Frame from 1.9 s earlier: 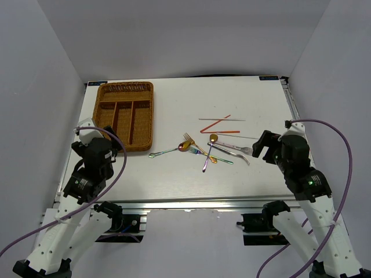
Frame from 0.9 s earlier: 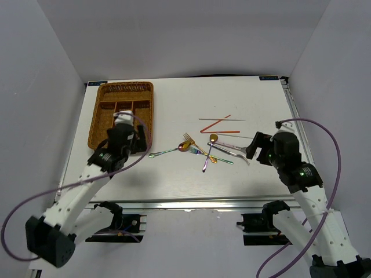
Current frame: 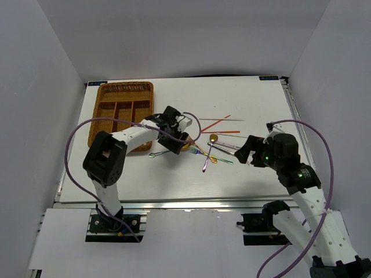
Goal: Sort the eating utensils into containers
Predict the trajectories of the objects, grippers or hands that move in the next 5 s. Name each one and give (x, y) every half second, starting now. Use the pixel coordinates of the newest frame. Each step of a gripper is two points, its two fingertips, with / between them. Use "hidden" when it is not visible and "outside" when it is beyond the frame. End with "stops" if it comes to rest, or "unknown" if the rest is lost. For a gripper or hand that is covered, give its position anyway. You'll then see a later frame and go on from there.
iridescent spoon with ornate handle: (171, 150) (171, 150) (172, 153) (172, 156) (158, 129) (137, 113) (136, 123) (136, 127) stops
iridescent spoon with slim plain handle: (209, 152) (209, 152) (209, 152) (209, 152) (209, 152) (209, 152) (209, 152) (209, 152) (209, 152) (209, 152) (200, 144)
robot's left gripper: (169, 147)/(178, 153) (171, 148)/(177, 151) (174, 150)/(176, 151) (174, 154)/(175, 154) (166, 128)/(166, 128) (136, 108)/(137, 108) (136, 118)/(142, 118) (115, 121)/(135, 118) (106, 142)/(126, 137) (111, 142)/(130, 137) (110, 142)/(130, 137)
robot's right gripper: (236, 153)/(252, 155) (236, 153)/(252, 155) (236, 153)/(252, 155) (236, 153)/(252, 155) (237, 153)/(253, 154) (237, 151)/(254, 152) (232, 150)/(248, 151) (221, 151)/(235, 152) (209, 145)/(216, 146) (209, 148)/(212, 148) (210, 146)/(210, 146)

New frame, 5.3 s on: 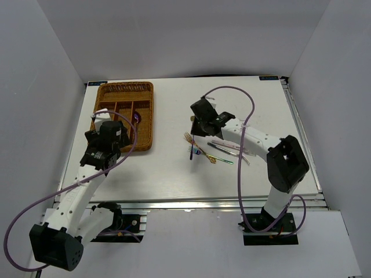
iridescent spoon with slim plain handle: (192, 137) (153, 123) (145, 124) stops
iridescent blue-green fork: (210, 156) (210, 156) (210, 156) (210, 156) (210, 156) (210, 156) (210, 156) (210, 156) (210, 155) (204, 154) (194, 155)
robot's left gripper: (101, 144)/(120, 137) (96, 144)/(115, 136) (97, 144)/(117, 136) (99, 143)/(119, 136) (98, 144)/(118, 136) (96, 145)/(115, 136) (99, 145)/(119, 137) (101, 145)/(120, 137) (101, 145)/(121, 137) (101, 144)/(121, 137) (134, 143)/(150, 137)
robot's right gripper: (193, 132)/(193, 132) (153, 118)/(153, 118) (142, 118)/(142, 118) (139, 117)/(143, 118) (144, 111)/(159, 114) (187, 140)/(199, 134) (211, 155)/(216, 152) (212, 157)/(216, 154) (212, 156)/(213, 155) (210, 154)/(210, 154) (195, 157)/(195, 157)

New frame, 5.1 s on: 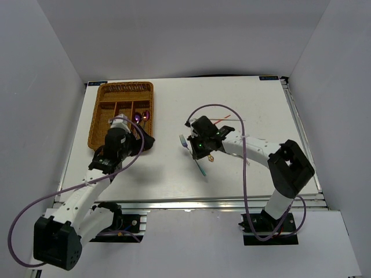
iridescent blue-green fork: (192, 155) (174, 154) (161, 152) (128, 118) (123, 126) (121, 130) stops
ornate gold fork: (202, 144) (202, 144) (202, 144) (202, 144) (202, 144) (202, 144) (202, 144) (201, 145) (195, 146) (186, 147) (183, 147)
robot's left gripper: (139, 145)/(154, 139) (164, 146)/(175, 141) (163, 141)/(164, 141) (124, 107)/(124, 107) (118, 113)/(124, 113) (103, 105)/(122, 101) (96, 137)/(116, 130) (98, 141)/(117, 133) (133, 138)/(148, 133) (172, 141)/(181, 137) (178, 137)/(180, 136)
robot's right gripper: (194, 157)/(194, 157) (174, 154)/(174, 154) (165, 154)/(177, 150) (188, 152)/(205, 147) (197, 157)/(214, 151) (197, 152)/(211, 148) (199, 141)/(204, 139) (200, 142)/(201, 142) (197, 152)/(197, 152) (184, 143)/(184, 143) (180, 146)/(180, 146)

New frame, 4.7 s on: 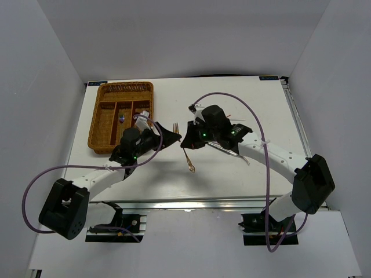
ornate gold fork: (183, 148) (183, 147) (154, 127) (129, 114) (123, 117) (121, 127) (120, 128) (120, 129) (120, 129) hidden hidden
silver fork with dark handle: (229, 153) (229, 153) (229, 153) (229, 153) (229, 153) (229, 153) (229, 153) (229, 153) (225, 152) (205, 156) (180, 148)
orange chopstick: hidden hidden (221, 132) (221, 132) (221, 132) (221, 132) (221, 132) (221, 132) (221, 131) (219, 123) (219, 123)
robot's left gripper: (173, 139)/(181, 136) (181, 134)/(181, 134) (153, 107)/(153, 107) (122, 100)/(122, 100) (116, 101)/(116, 101) (116, 112)/(124, 115) (91, 107)/(111, 100) (103, 146)/(122, 139) (114, 142)/(133, 137) (136, 136)/(151, 132) (163, 131)/(173, 129)
robot's right gripper: (181, 145)/(181, 145) (181, 145)/(182, 145) (202, 142)/(217, 139) (216, 149)/(232, 146) (217, 152)/(233, 149) (217, 152)/(232, 149) (220, 156)/(235, 154) (227, 152)/(234, 150) (227, 151)/(228, 151) (203, 157)/(203, 157) (178, 149)/(178, 149)

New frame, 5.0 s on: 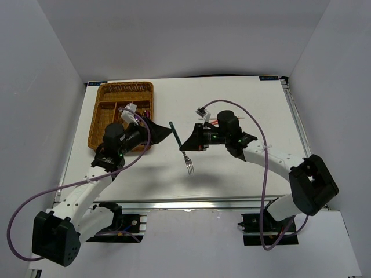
silver fork with dark handle: (181, 148) (173, 149) hidden hidden hidden (109, 126) stops
silver fork with pink handle: hidden hidden hidden (242, 144) (242, 144) (242, 144) (242, 144) (241, 144) (236, 144) (226, 145) (226, 144)
robot's left gripper: (161, 132)/(172, 130) (174, 124)/(174, 124) (111, 93)/(112, 93) (95, 95)/(96, 96) (92, 100)/(102, 101) (83, 93)/(102, 89) (95, 138)/(113, 128) (104, 141)/(121, 133) stops
robot's right gripper: (180, 148)/(180, 148) (172, 150)/(176, 149) (204, 145)/(216, 144) (209, 160)/(221, 158) (208, 158)/(220, 156) (214, 148)/(230, 147) (235, 141)/(246, 140) (237, 145)/(245, 143) (233, 144)/(236, 143) (223, 147)/(229, 145) (226, 147)/(228, 146)

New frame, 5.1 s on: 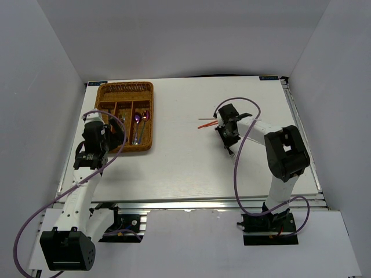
silver fork with pink handle: (225, 144) (196, 144) (174, 144) (157, 128) hidden hidden hidden (107, 126) stops
robot's left gripper: (106, 141)/(124, 133) (147, 142)/(160, 136) (162, 136)/(171, 131) (163, 121)/(164, 120) (104, 88)/(105, 88) (98, 102)/(99, 102) (96, 111)/(104, 112) (83, 97)/(101, 97) (90, 116)/(109, 105) (110, 141)/(128, 135) (113, 141)/(131, 135)
robot's right gripper: (226, 147)/(227, 146) (197, 147)/(198, 147) (173, 146)/(174, 146) (168, 147)/(182, 141) (211, 139)/(227, 135) (209, 155)/(222, 150) (207, 154)/(220, 149) (209, 149)/(224, 146) (223, 134)/(242, 133) (231, 129)/(241, 125) (226, 135)/(234, 130)

